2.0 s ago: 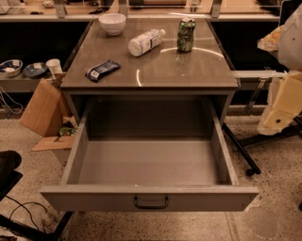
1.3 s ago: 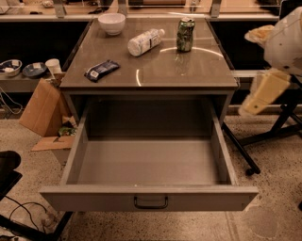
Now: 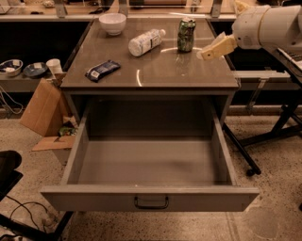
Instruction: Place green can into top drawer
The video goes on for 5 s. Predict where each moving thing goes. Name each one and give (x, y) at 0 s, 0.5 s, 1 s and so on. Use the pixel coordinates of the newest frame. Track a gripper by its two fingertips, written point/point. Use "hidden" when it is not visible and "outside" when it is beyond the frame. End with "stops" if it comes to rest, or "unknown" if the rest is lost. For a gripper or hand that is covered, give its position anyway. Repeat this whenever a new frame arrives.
robot gripper with yellow fingers: (199, 56)/(235, 2) (190, 50)/(228, 3) (180, 42)/(219, 5) (173, 34)/(216, 8) (177, 32)/(222, 14) (169, 31)/(211, 18) (169, 30)/(203, 20) (173, 29)/(196, 20) (176, 28)/(193, 21) stops

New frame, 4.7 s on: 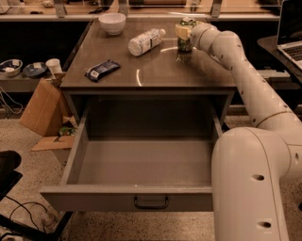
green soda can: (186, 35) (191, 32) (203, 42) (218, 60) (238, 82) (239, 90) (226, 93) (193, 104) (166, 118) (147, 129) (135, 134)
robot gripper with yellow fingers: (176, 28)/(192, 22) (179, 26)/(196, 18) (190, 39)/(208, 26) (203, 59)/(222, 42) (222, 81)/(243, 64) (224, 89)/(244, 72) (211, 93)/(230, 74) (178, 105)/(193, 86) (151, 120)/(164, 101) (134, 131)/(145, 112) (122, 137)/(133, 117)

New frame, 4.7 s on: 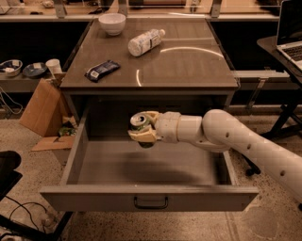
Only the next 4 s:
green soda can: (143, 130) (132, 135) (128, 137) (128, 137) (128, 137) (128, 145) stops
robot gripper with yellow fingers: (129, 134)/(141, 113) (118, 138)/(129, 119) (115, 140)/(125, 121) (115, 140)/(125, 120) (114, 139)/(124, 119) (113, 153)/(132, 111) (112, 157)/(132, 110) (121, 164)/(132, 106) (141, 177)/(143, 107)

